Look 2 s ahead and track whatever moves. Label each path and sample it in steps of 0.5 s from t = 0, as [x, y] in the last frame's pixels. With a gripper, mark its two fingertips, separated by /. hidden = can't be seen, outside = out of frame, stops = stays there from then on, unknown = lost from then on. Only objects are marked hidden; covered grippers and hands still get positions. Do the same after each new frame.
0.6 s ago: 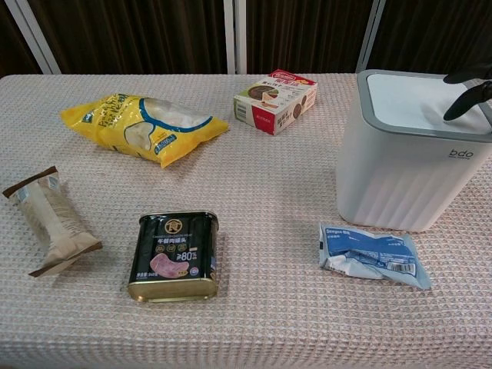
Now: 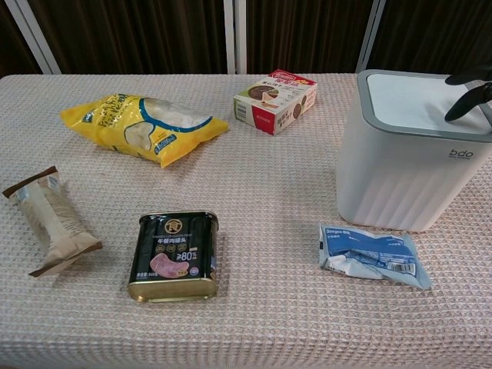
white trash bin lid: [425, 103] [425, 103] [425, 104] [426, 96] [430, 75]
black robot gripper: [445, 119]/[445, 81] [445, 121]/[446, 84] [444, 123]/[446, 87] [447, 110]/[447, 78] [456, 75]/[454, 48]

